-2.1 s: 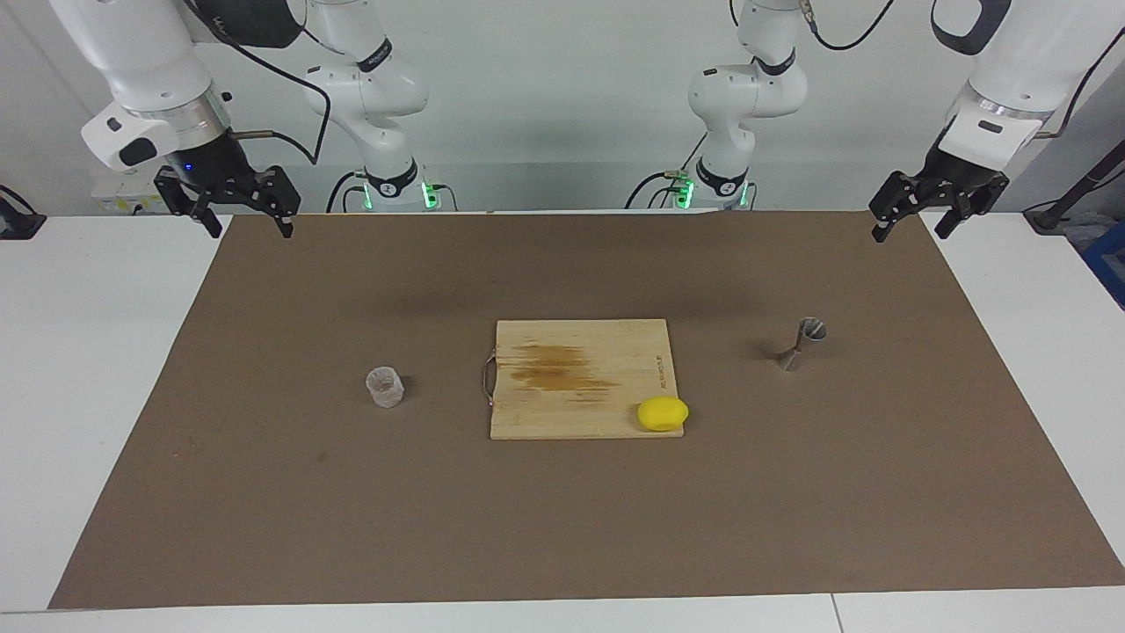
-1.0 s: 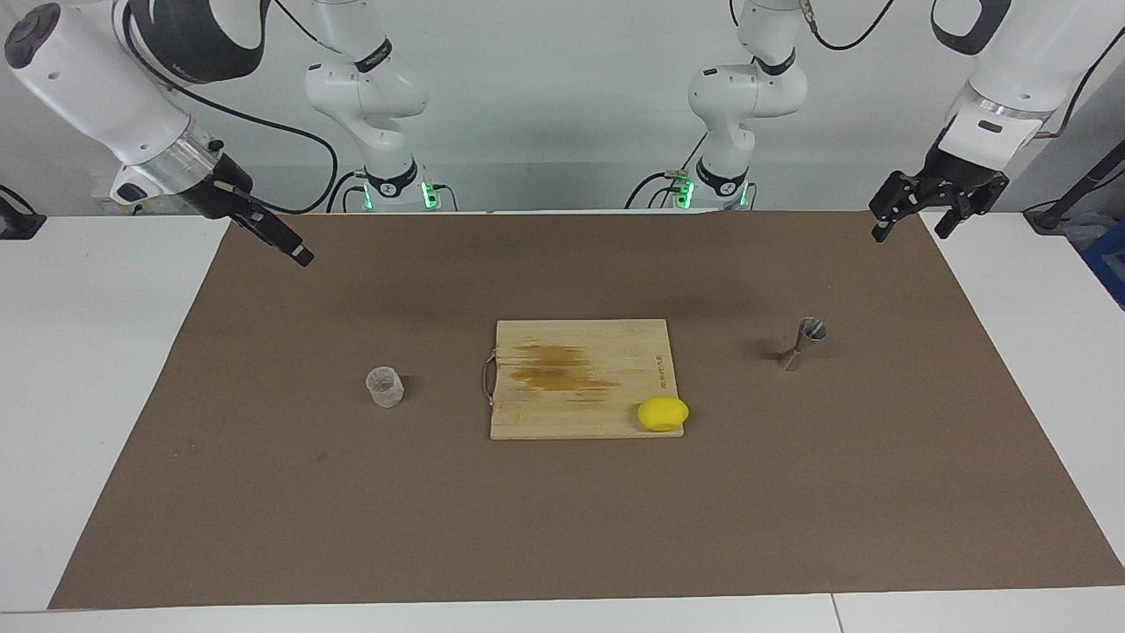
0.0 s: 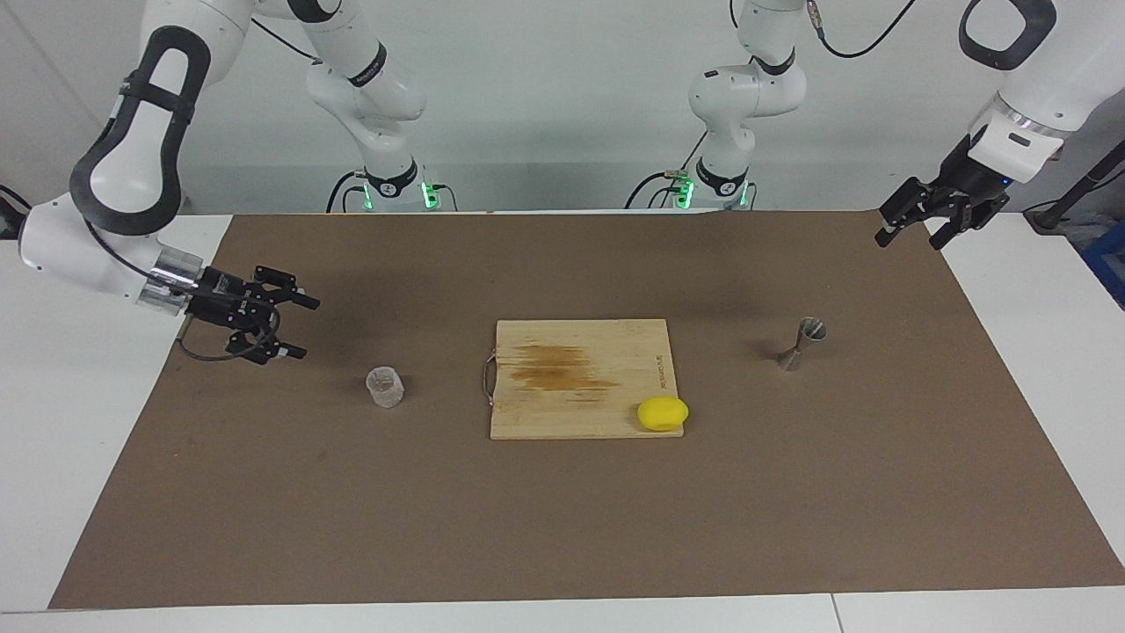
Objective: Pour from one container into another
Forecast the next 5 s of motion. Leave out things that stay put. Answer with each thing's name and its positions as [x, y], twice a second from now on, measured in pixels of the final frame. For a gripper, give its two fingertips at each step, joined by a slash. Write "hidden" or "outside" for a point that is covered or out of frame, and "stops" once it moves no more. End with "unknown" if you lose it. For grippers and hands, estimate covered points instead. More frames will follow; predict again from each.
small clear cup: [385, 387] [385, 387] [385, 387] [385, 387] [385, 387] [385, 387] [387, 387] [390, 387] [389, 381] [407, 350] [422, 350]
robot's left gripper: [885, 240]/[936, 242] [866, 279]/[907, 292] [874, 298]/[909, 324] [871, 305]/[897, 347] [839, 307]/[860, 355] [829, 289]/[847, 337] [819, 294]/[837, 338] [806, 300]/[824, 342] [797, 302]/[816, 343] [800, 306]/[822, 347] [802, 311]/[825, 351]
robot's right gripper: [318, 307]/[306, 352] [338, 336]/[323, 386] [356, 354]/[342, 403] [379, 364]/[367, 410] [388, 365]/[379, 411] [394, 368]/[386, 408] [395, 379]/[390, 403] [399, 379]/[394, 404] [397, 365]/[391, 389] [422, 342]/[418, 367] [435, 346]/[431, 372]

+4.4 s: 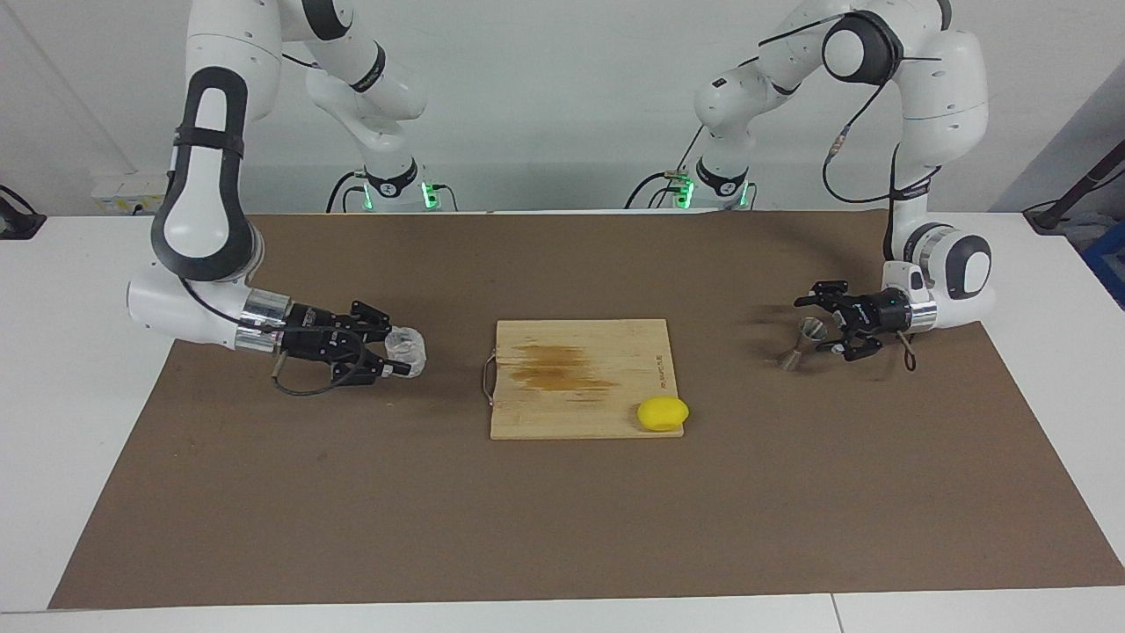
small clear cup: [404, 350] [420, 350] [426, 354] [426, 357] [425, 356] [426, 349] [437, 342] [439, 337] [438, 336] [439, 331] [449, 327]
metal jigger: [803, 345] [803, 345] [803, 345] [803, 345] [801, 346] [773, 346] [711, 340] [654, 338] [598, 340] [577, 344] [577, 349]
robot's left gripper: [799, 305]/[820, 346] [802, 311]/[825, 351] [800, 319]/[817, 349] [800, 325]/[813, 347] [797, 325]/[809, 347] [774, 324]/[785, 347] [713, 315]/[721, 338] [658, 312]/[665, 336] [587, 314]/[594, 338] [565, 322]/[573, 345] [565, 330]/[574, 353]
robot's right gripper: [416, 344]/[412, 368] [433, 345]/[429, 371] [437, 348]/[433, 374] [437, 347]/[431, 375] [435, 347]/[429, 374] [438, 342]/[433, 369] [444, 332]/[439, 359] [451, 327]/[446, 354] [445, 329]/[440, 356] [449, 323]/[444, 350] [461, 319]/[457, 345]

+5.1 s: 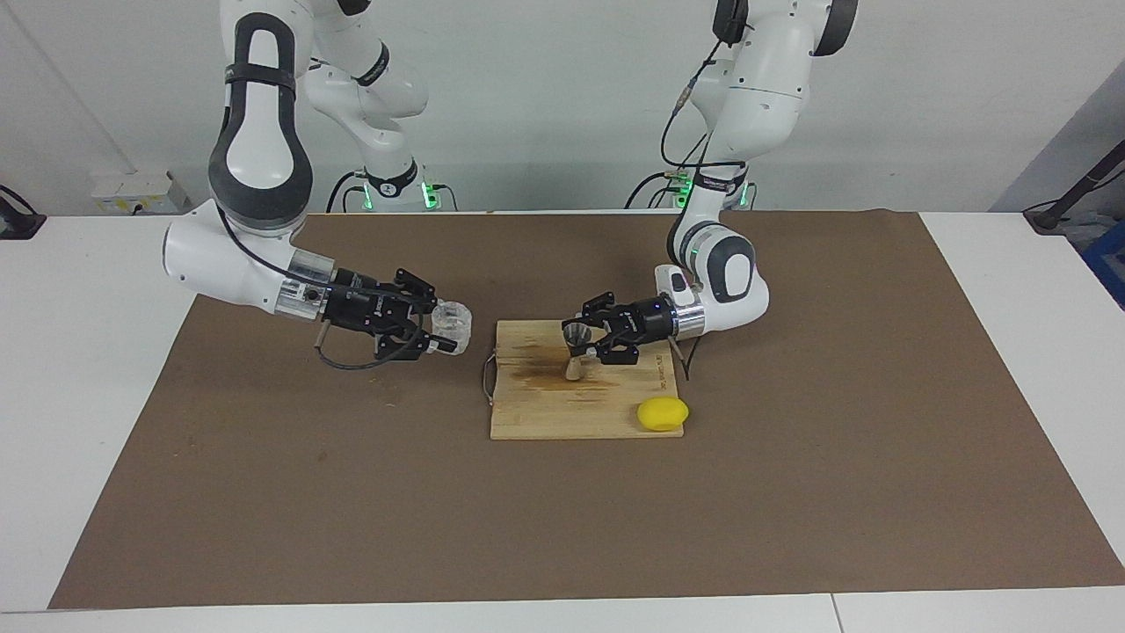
small clear cup: [450, 327] [457, 325] [461, 324] [476, 317] [502, 310] [523, 311] [540, 317] [547, 318] stops
robot's left gripper: [565, 331]/[574, 353] [566, 335]/[575, 356] [568, 325]/[584, 364] [577, 331]/[596, 370] [619, 338]/[640, 377] [685, 337]/[707, 374] [779, 315]/[800, 350] [844, 304]/[861, 341] [884, 275]/[903, 319] [899, 246]/[919, 287] [890, 224]/[922, 268]
robot's right gripper: [462, 319]/[458, 345] [466, 317]/[463, 344] [471, 316]/[468, 342] [481, 311]/[480, 336] [506, 300]/[510, 324] [530, 307]/[533, 331] [538, 313]/[541, 337] [544, 314]/[546, 338] stops

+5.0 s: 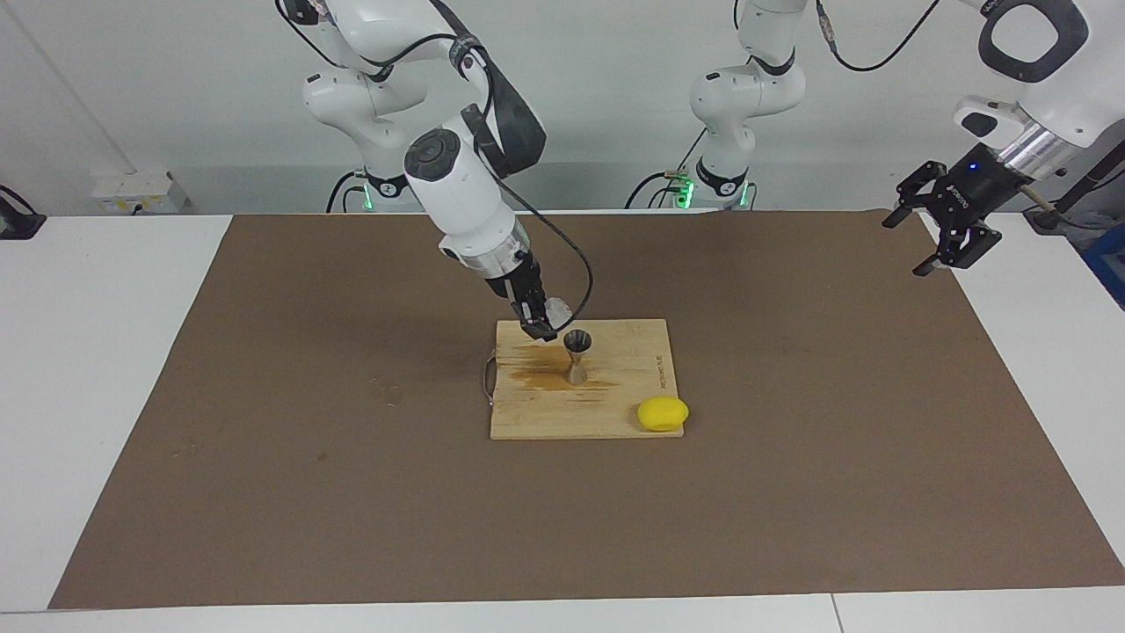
robot's left gripper: [891, 225]/[922, 269] [884, 215]/[937, 251] [876, 203]/[937, 230] [861, 201]/[928, 219] [870, 207]/[939, 219] [847, 213]/[914, 220] [850, 234]/[916, 241] [854, 253]/[921, 260] [853, 259]/[918, 263] stops

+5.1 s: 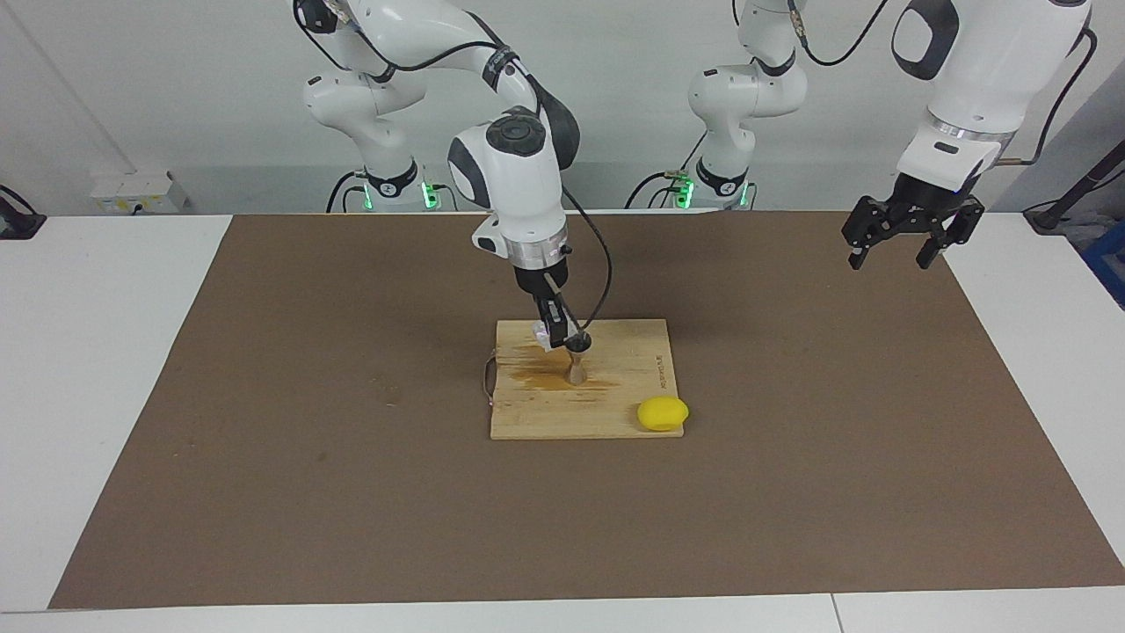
small clear cup: [556, 331] [558, 330] [559, 329] [559, 329] [557, 330] [549, 330] [501, 335] [423, 338] [385, 345] [373, 367] [376, 374]
robot's right gripper: [548, 325]/[556, 346] [552, 324]/[560, 344] [552, 324]/[561, 344] [551, 325]/[560, 344] [551, 325]/[559, 345] [552, 327]/[555, 350] [511, 329]/[506, 355] [422, 330]/[412, 358] [392, 345]/[381, 372] [383, 362]/[375, 387] [386, 368]/[378, 391]

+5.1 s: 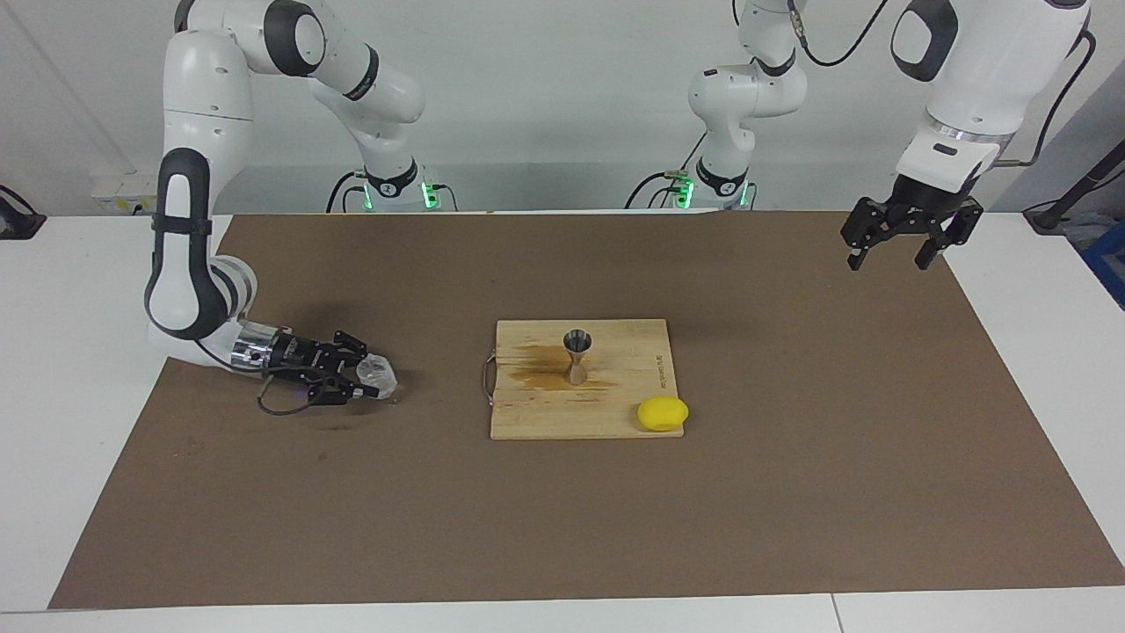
robot's left gripper: [859, 264]/[921, 263] [859, 264]/[921, 263] [859, 264]/[921, 263] [859, 264]/[921, 263] [858, 265]/[921, 263] [859, 259]/[920, 257] [860, 235]/[921, 232] stops
robot's right gripper: [388, 370]/[380, 392] [389, 374]/[382, 396] [393, 375]/[385, 397] [393, 369]/[381, 404] [378, 356]/[362, 400] [353, 329]/[348, 367] [317, 325]/[339, 352] [262, 285]/[308, 301] [225, 226]/[280, 241] [231, 226]/[291, 234] [228, 221]/[293, 227]

